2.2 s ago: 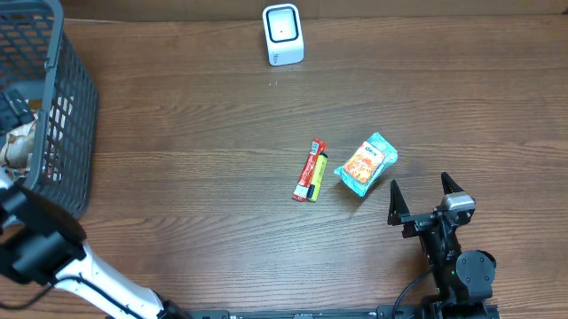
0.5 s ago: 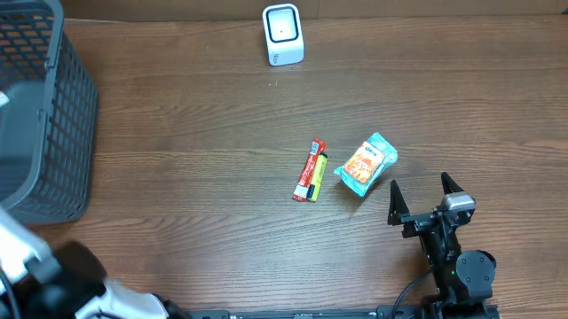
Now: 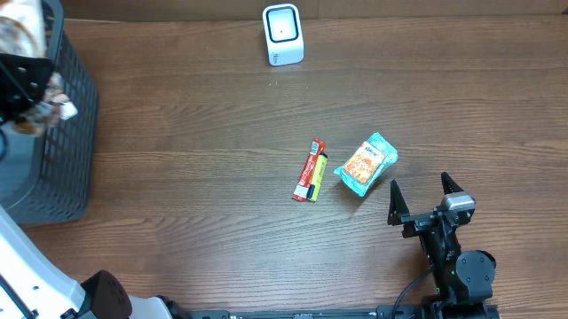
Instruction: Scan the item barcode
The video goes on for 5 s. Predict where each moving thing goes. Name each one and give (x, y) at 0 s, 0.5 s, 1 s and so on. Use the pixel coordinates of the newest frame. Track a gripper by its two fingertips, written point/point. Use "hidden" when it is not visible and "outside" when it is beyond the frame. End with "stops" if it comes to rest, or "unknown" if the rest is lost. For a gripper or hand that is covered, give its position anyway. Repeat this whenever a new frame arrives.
cream and brown snack pouch: (32, 69) (145, 99) (233, 159) (273, 170) (264, 170) (262, 171) (258, 174) (258, 173) (255, 175) stops
robot's left gripper: (41, 77)/(49, 72) (153, 117)/(160, 113) (236, 168)/(243, 166) (267, 178)/(277, 177) (258, 177)/(284, 173) (266, 192)/(278, 191) (252, 196)/(268, 195) (259, 171)/(270, 171) (259, 195)/(268, 195) (245, 184)/(256, 184) (185, 128)/(221, 120)

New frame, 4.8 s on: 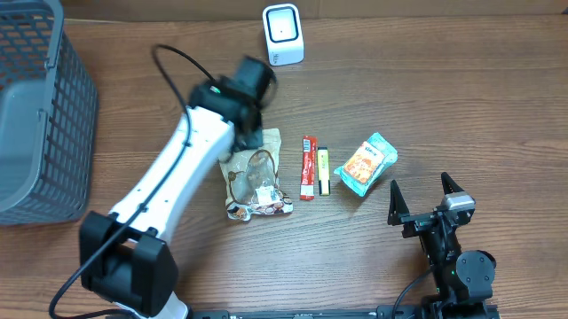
robot's left gripper: (222, 137)/(243, 135) (153, 129)/(196, 113) stops
robot's right gripper: (394, 183)/(441, 175) (394, 183)/(442, 175) (394, 183)/(441, 175) (394, 183)/(442, 175) (400, 184)/(446, 178) (434, 149)/(488, 148) (408, 136)/(444, 137) (394, 154)/(416, 165) (376, 159)/(395, 170) (378, 158)/(390, 165) (371, 162)/(383, 169)

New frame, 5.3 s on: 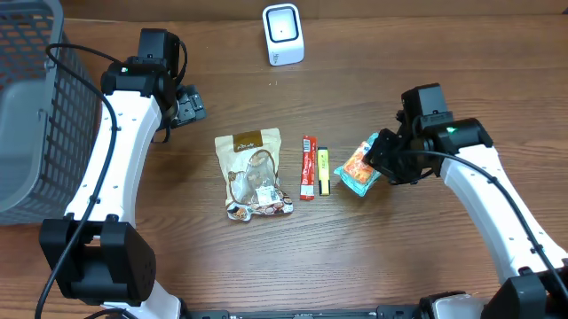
small orange tissue pack: (361, 163) (358, 152) (356, 141) (342, 133) (327, 126) (311, 118) (310, 118) (313, 118) (315, 118) stops
robot's right gripper: (364, 161)/(376, 168) (364, 167)/(372, 171) (367, 149)/(367, 149) (328, 135)/(328, 135) (303, 122)/(303, 122) (304, 116)/(304, 116) (311, 118)/(311, 118) (314, 119)/(314, 119) (315, 121)/(315, 121) (315, 127)/(316, 125) (312, 134)/(318, 119)

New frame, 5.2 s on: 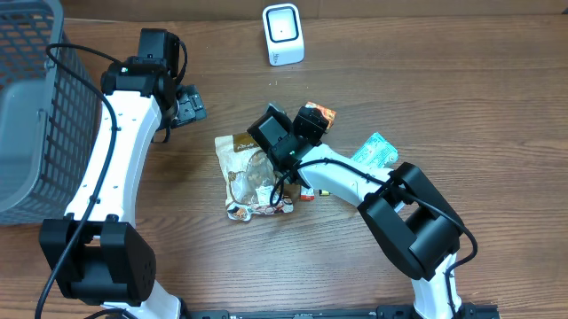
teal wipes packet: (366, 164) (366, 164) (366, 164) (366, 164) (366, 164) (366, 164) (367, 167) (360, 166) (325, 168) (290, 170) (267, 174)
robot's right gripper: (306, 133)/(319, 113) (305, 104)/(333, 88) (387, 130)/(422, 148) (373, 161)/(400, 178) (367, 161)/(383, 173) (369, 168)/(383, 178) (370, 166)/(384, 177) (375, 163)/(375, 163) (337, 145)/(337, 145) (298, 166)/(299, 166) (271, 182)/(271, 182)

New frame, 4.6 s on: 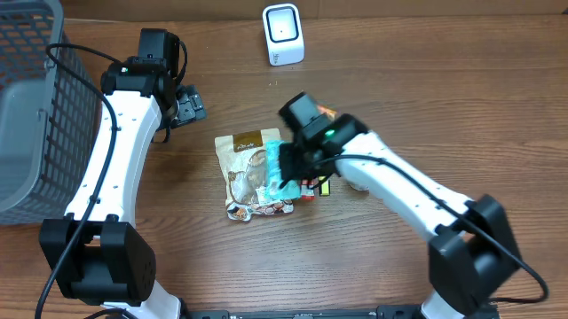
teal wipes packet: (283, 170) (262, 175) (243, 163) (230, 172) (226, 175) stops
robot's right gripper: (289, 172)/(289, 172) (269, 180)/(269, 180) (248, 165)/(248, 165) (235, 173)/(244, 173) (254, 141)/(279, 142) (308, 123)/(321, 125) (318, 157)/(325, 158) (326, 180)/(333, 180) (323, 180)/(336, 181) (317, 183)/(330, 183) (317, 182)/(330, 183)

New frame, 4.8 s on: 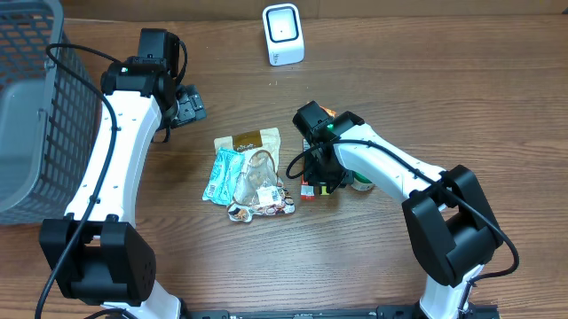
yellow highlighter: (323, 171) (323, 171) (317, 158) (304, 127) (291, 98) (308, 64) (321, 23) (330, 3) (369, 1) (398, 21) (403, 62)
robot's right gripper: (318, 182)/(330, 182) (319, 186)/(330, 187) (327, 179)/(331, 179) (302, 145)/(306, 146) (292, 118)/(293, 120) (312, 89)/(311, 90) (325, 42)/(324, 44) (336, 10)/(334, 12) (358, 12)/(355, 14) (401, 56)/(399, 55) (400, 96)/(397, 91)

